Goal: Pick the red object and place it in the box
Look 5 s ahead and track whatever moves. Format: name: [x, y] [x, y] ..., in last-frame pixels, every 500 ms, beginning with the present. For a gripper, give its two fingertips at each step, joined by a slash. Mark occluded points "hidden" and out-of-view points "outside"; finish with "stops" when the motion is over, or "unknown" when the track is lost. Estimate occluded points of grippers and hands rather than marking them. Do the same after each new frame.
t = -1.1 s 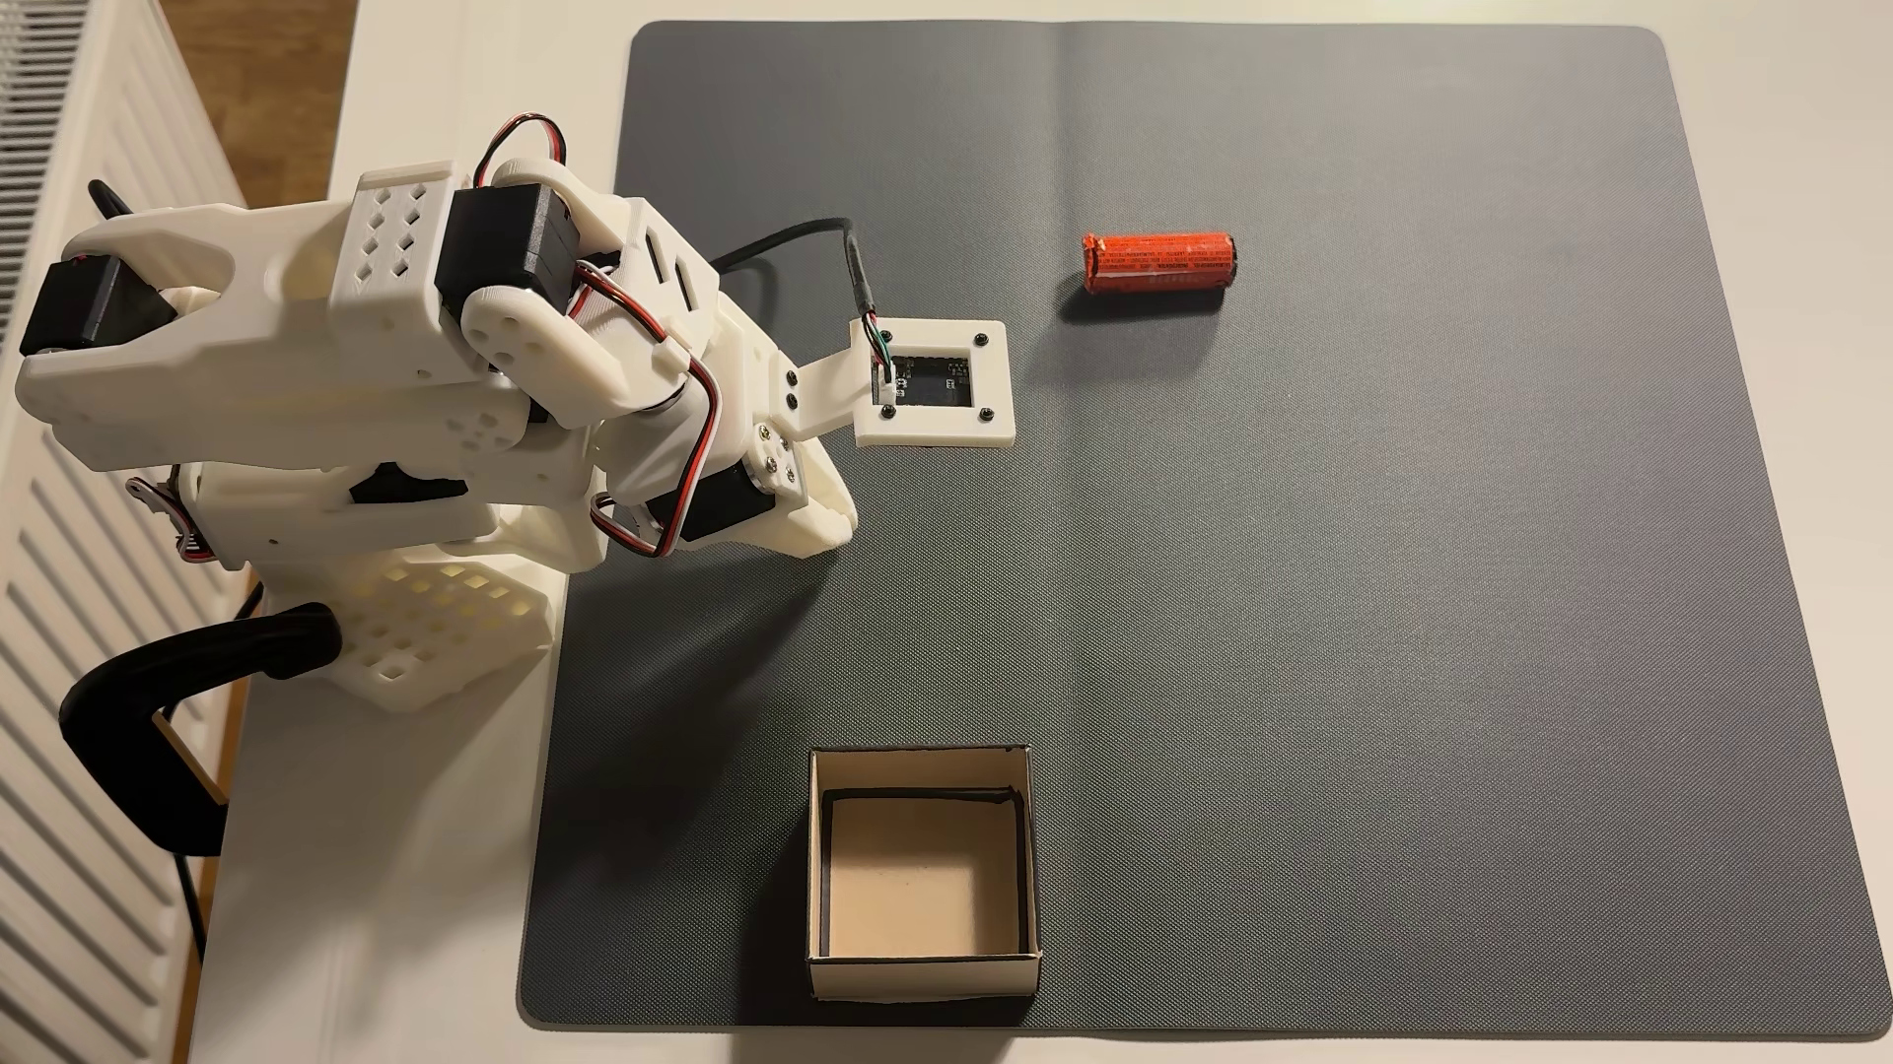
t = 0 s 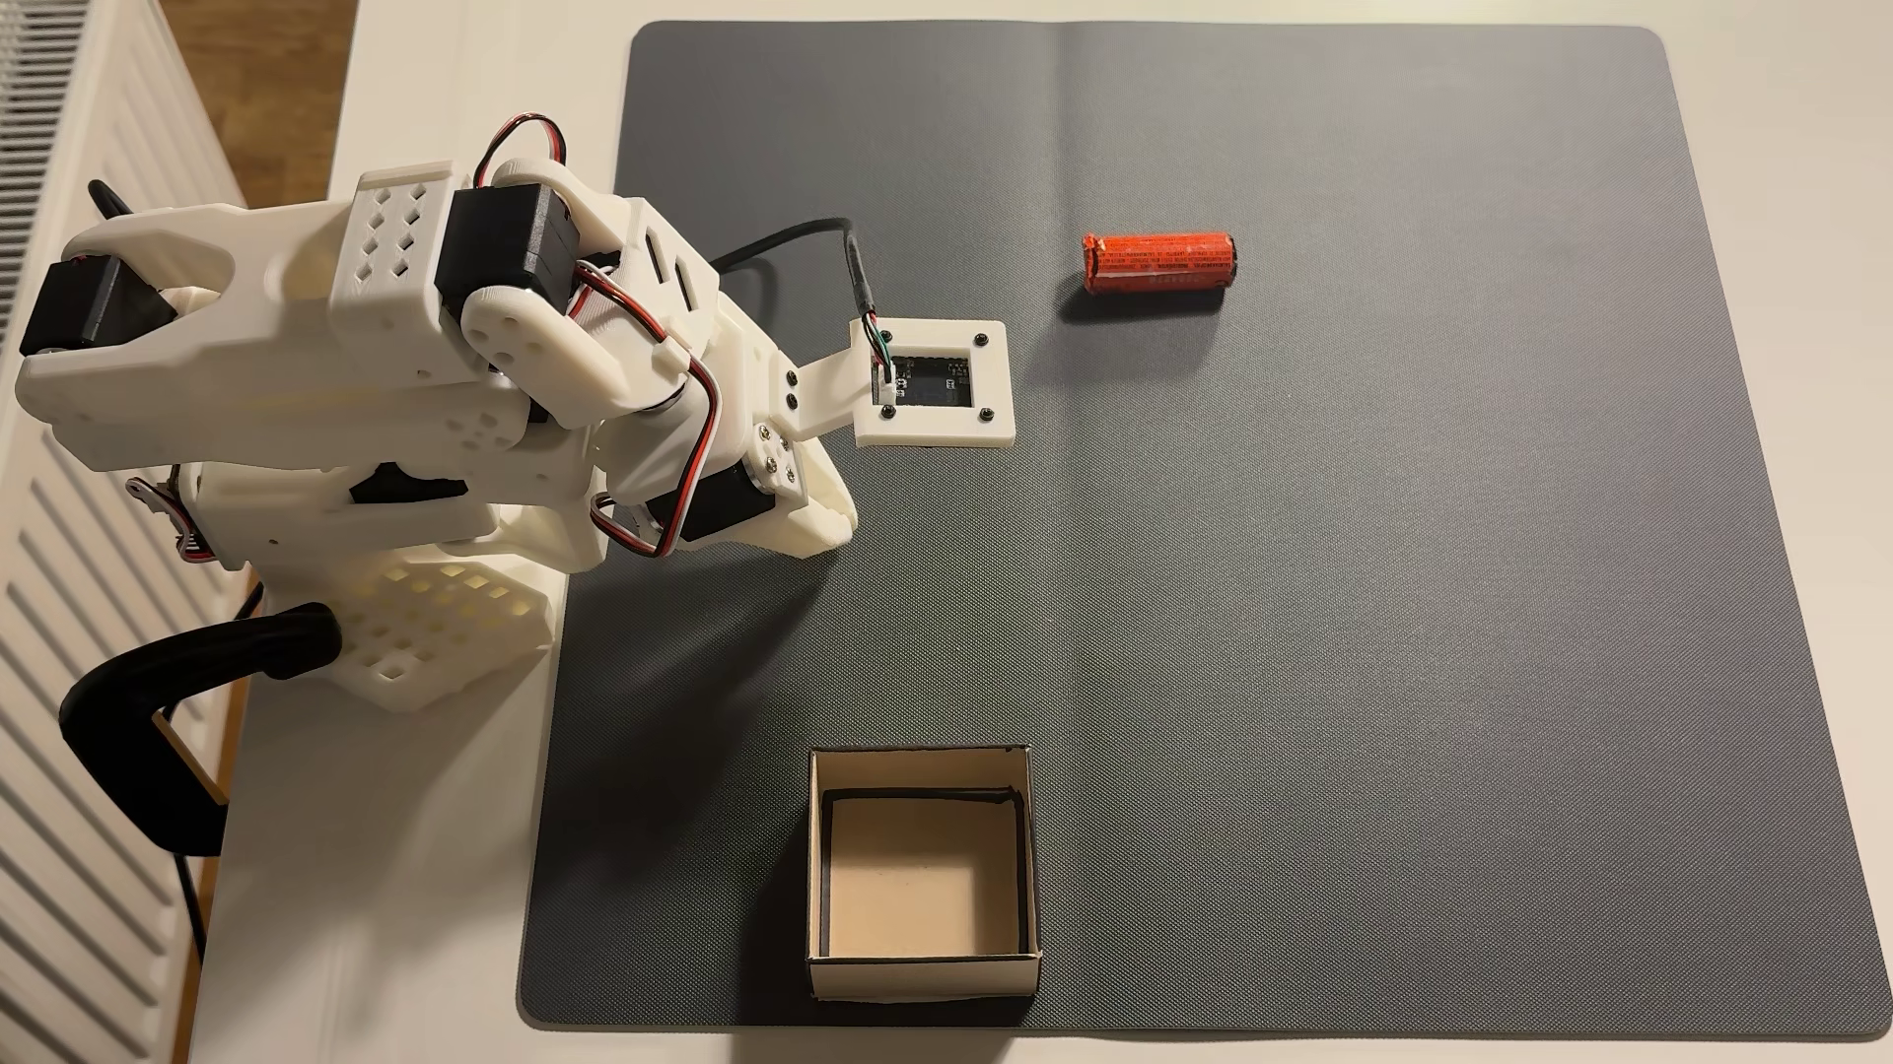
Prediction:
red cylindrical battery: [1159, 263] [1159, 263] [1159, 263] [1159, 263] [1159, 263] [1159, 263] [1159, 263] [1159, 263] [1155, 251] [1164, 236] [1127, 305]
gripper: [902, 550]/[902, 550] [1042, 413]/[1042, 413] [1086, 109]/[1086, 109] [1124, 55]/[1124, 55] [1218, 166]/[1125, 213] [1198, 218]/[1102, 261] [1213, 223]/[1119, 267] [1203, 253]/[1132, 287] [1205, 260]/[1172, 275] [1222, 271]/[1193, 287] [1285, 238]/[1254, 259]

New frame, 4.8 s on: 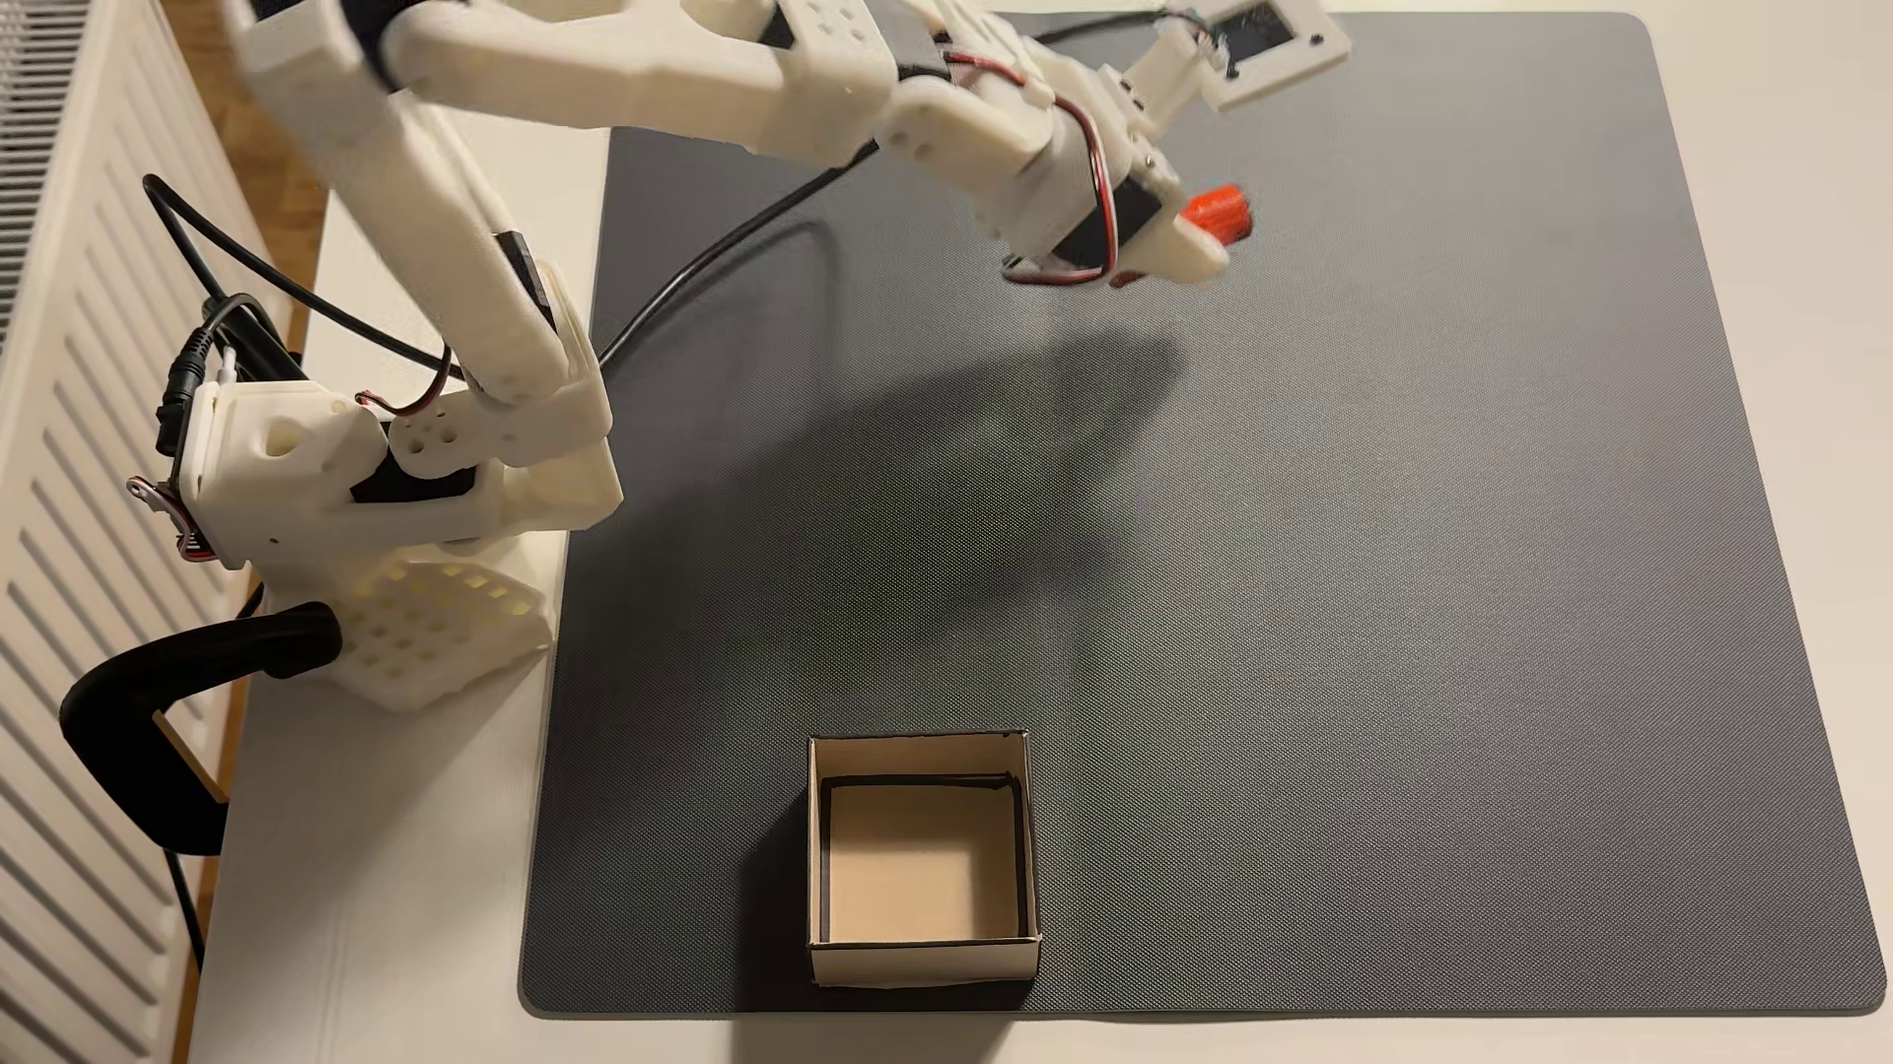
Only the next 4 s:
red cylindrical battery: [1180, 228] [1049, 421] [917, 615] [911, 703] [970, 904] stops
gripper: [1258, 232]/[1228, 249] [1228, 403]/[1198, 422] [984, 641]/[962, 651] [983, 723]/[955, 729] [1010, 718]/[976, 726] [1099, 423]/[1099, 423] [1010, 453]/[1010, 453] [905, 504]/[905, 504] [905, 504]/[905, 504]

